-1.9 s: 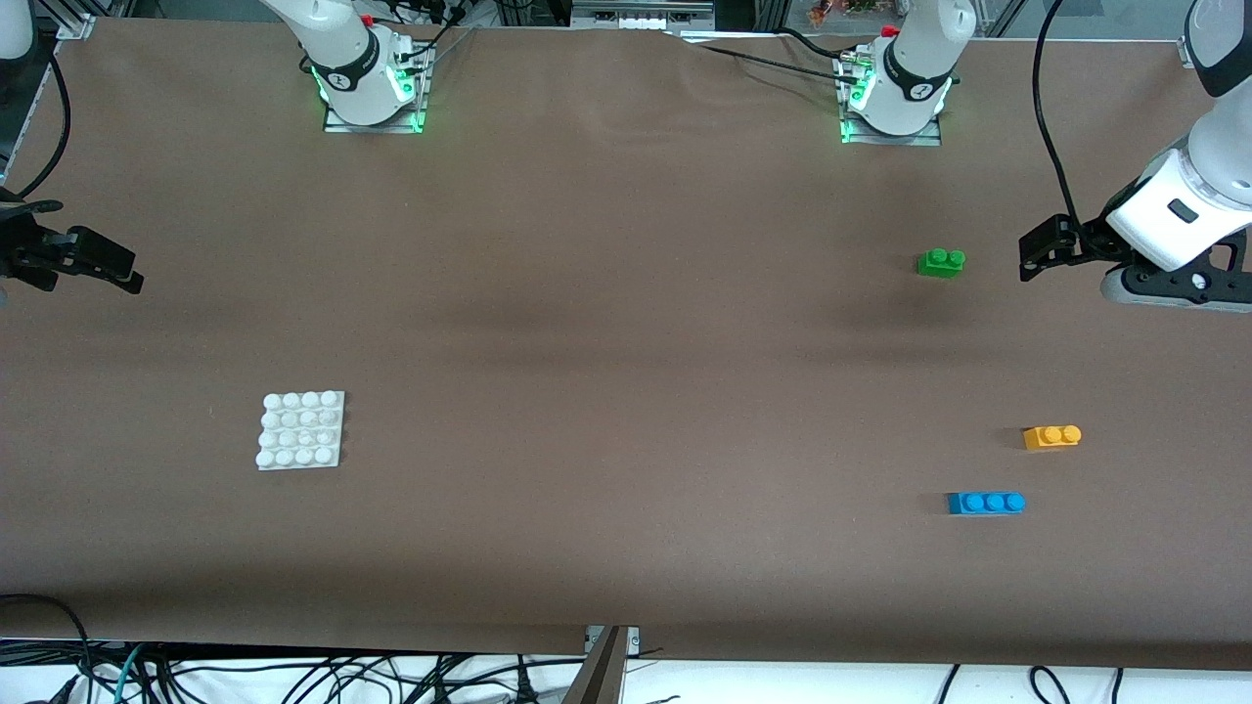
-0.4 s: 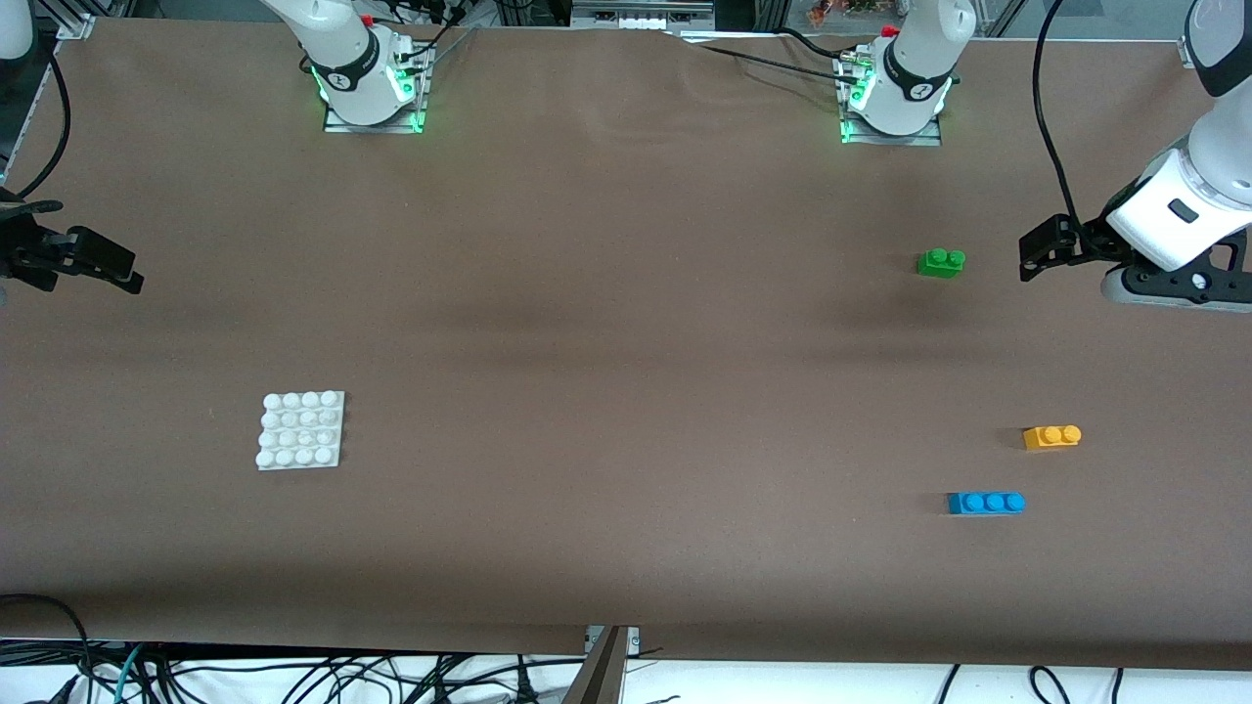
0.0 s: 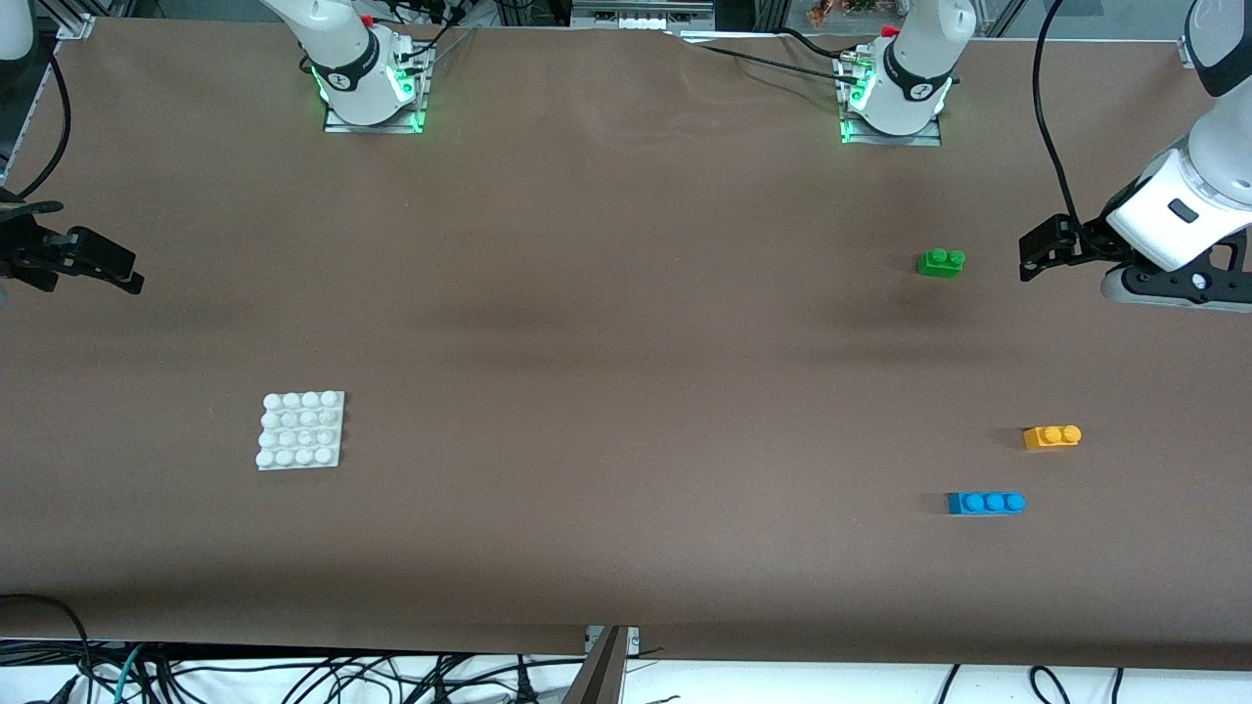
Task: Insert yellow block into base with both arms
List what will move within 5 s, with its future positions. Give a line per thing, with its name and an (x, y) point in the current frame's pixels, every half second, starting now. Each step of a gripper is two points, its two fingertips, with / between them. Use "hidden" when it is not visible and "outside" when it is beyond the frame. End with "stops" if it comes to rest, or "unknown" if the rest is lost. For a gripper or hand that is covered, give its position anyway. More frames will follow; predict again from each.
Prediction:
robot's right gripper: (57, 284)/(136, 286) (58, 284)/(136, 287) (58, 284)/(136, 287) (58, 284)/(137, 287) (58, 284)/(137, 287) (58, 284)/(137, 287) (64, 291)/(141, 294) (127, 347)/(196, 350) (198, 409)/(258, 410) (243, 429)/(298, 429) (256, 431)/(309, 431)

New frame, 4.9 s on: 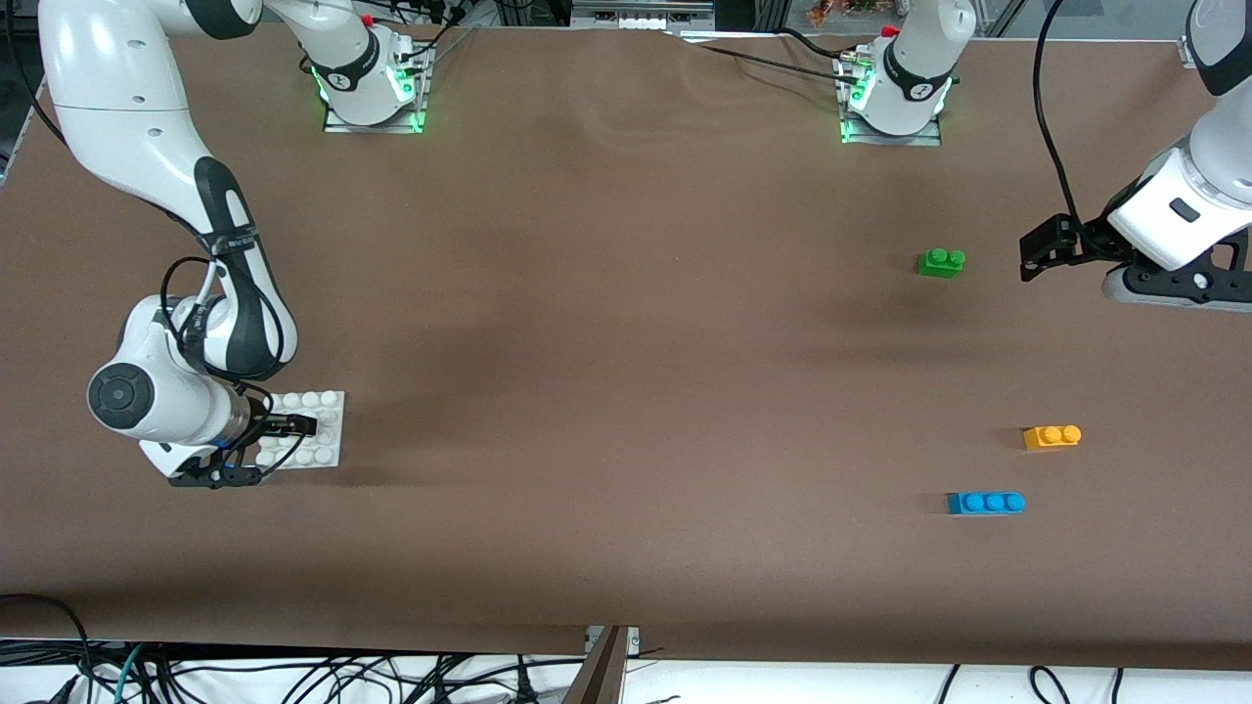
white studded base: (301, 430) (326, 433) (350, 436) (382, 436) (457, 419) (533, 403) (598, 384) (620, 378) (643, 372) (653, 370) (653, 370)
robot's right gripper: (254, 431)/(308, 431) (260, 433)/(313, 432) (284, 441)/(336, 440) (338, 446)/(390, 441) (415, 433)/(467, 433) (493, 412)/(544, 411) (567, 386)/(617, 384) (613, 371)/(663, 370) (621, 369)/(670, 370) (609, 383)/(662, 384) (509, 415)/(572, 413)

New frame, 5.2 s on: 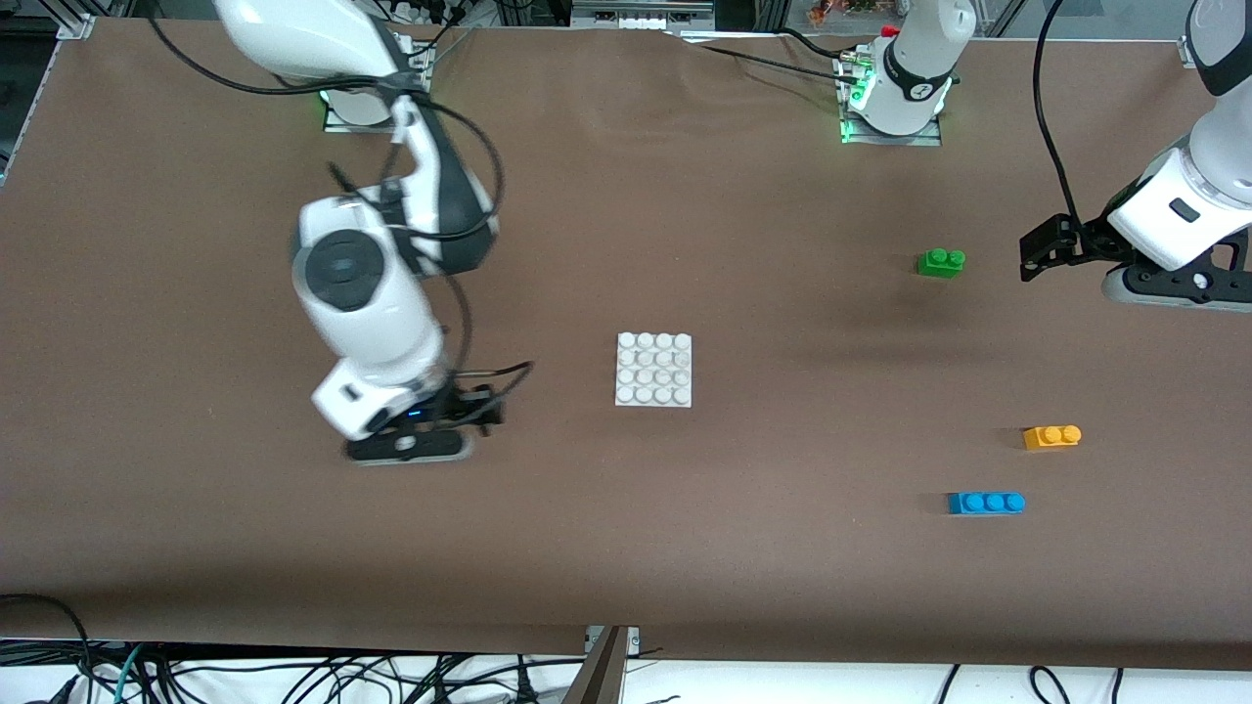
robot's left gripper: (1026, 274)/(1106, 280) (1026, 274)/(1105, 280) (1029, 274)/(1109, 280) (1029, 280)/(1107, 285) (1076, 305)/(1152, 306) (1130, 389)/(1204, 386) (1133, 440)/(1200, 434) (1090, 450)/(1148, 447) (1041, 449)/(1092, 446) (1028, 438)/(1077, 437) (1026, 437)/(1063, 436)
robot's right gripper: (416, 433)/(483, 430) (253, 430)/(328, 426) (99, 375)/(185, 370) (10, 335)/(99, 329) (3, 307)/(93, 301) (9, 301)/(100, 293) stops

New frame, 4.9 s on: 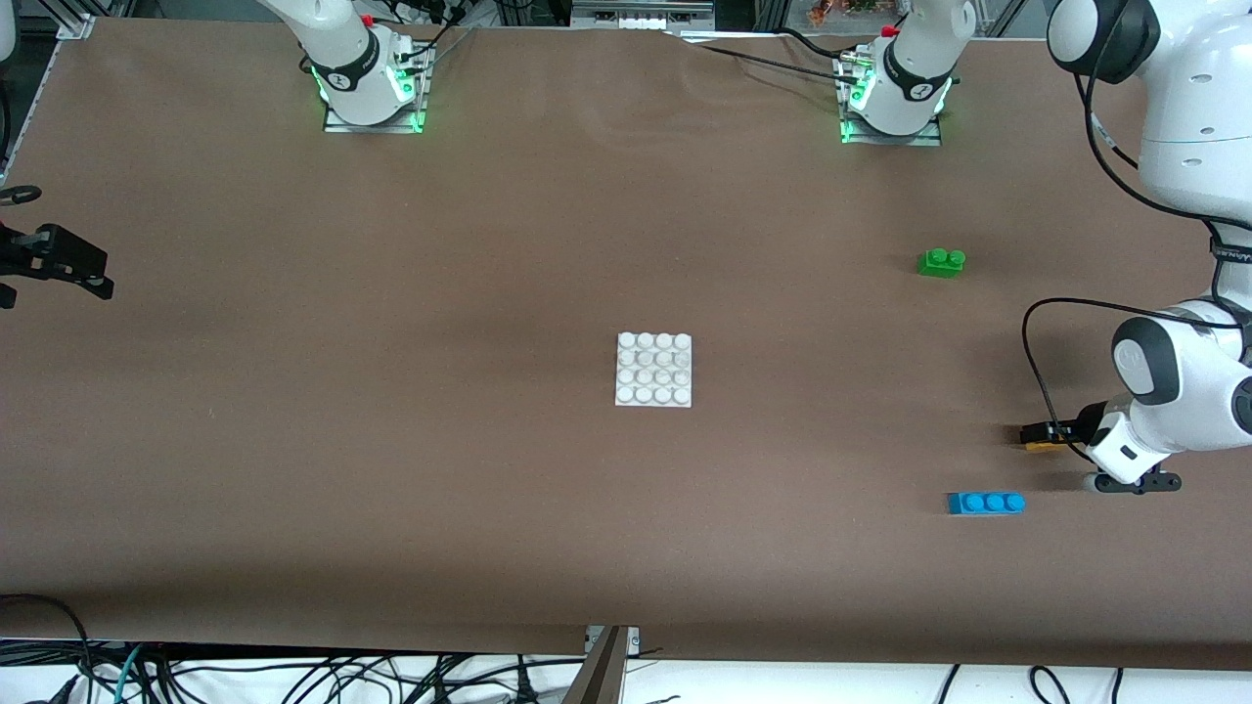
yellow block: (1052, 438) (1052, 438) hidden hidden hidden (655, 360) stops
robot's left gripper: (1024, 437)/(1069, 435) (1029, 442)/(1064, 442) (1025, 435)/(1066, 438) (867, 402)/(909, 402) (700, 370)/(741, 371) (640, 356)/(677, 357) (631, 362)/(667, 364) (632, 354)/(668, 357) (635, 352)/(671, 356) stops

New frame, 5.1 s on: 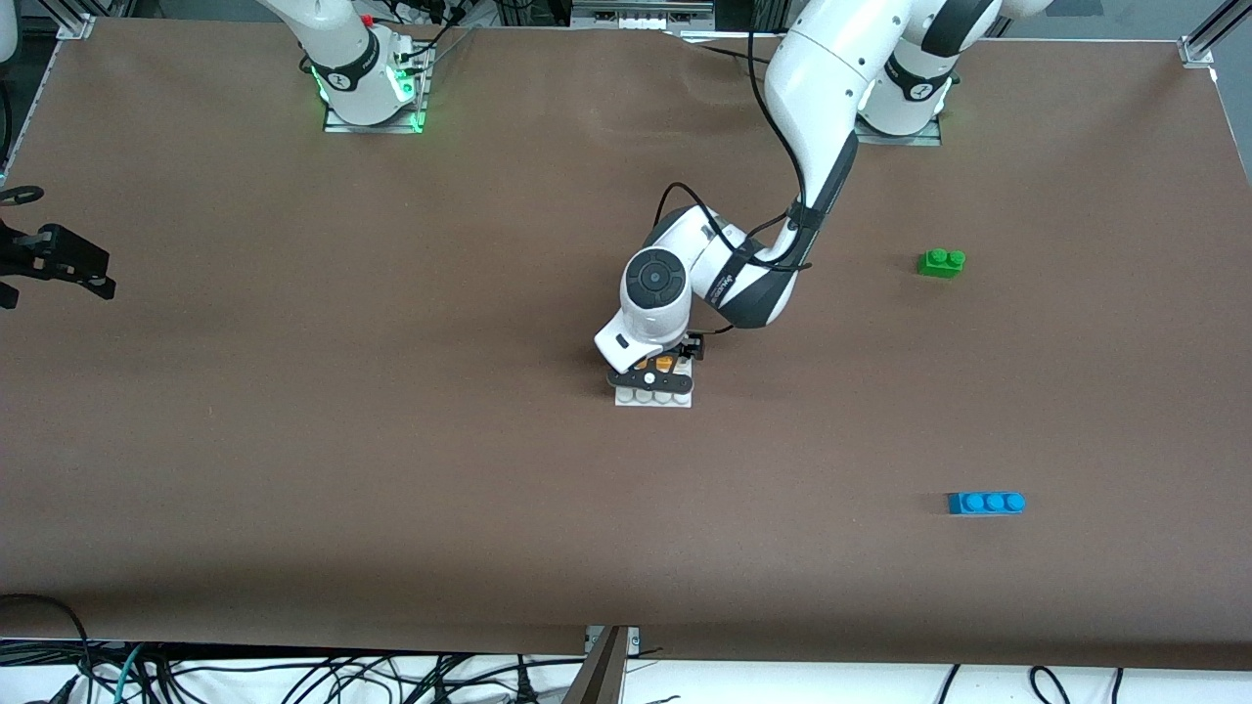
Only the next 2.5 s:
robot's left gripper: (631, 349)/(680, 355) (637, 348)/(689, 353) (741, 366)/(808, 359) (902, 343)/(974, 332) (974, 311)/(1045, 307) (984, 255)/(1056, 253)

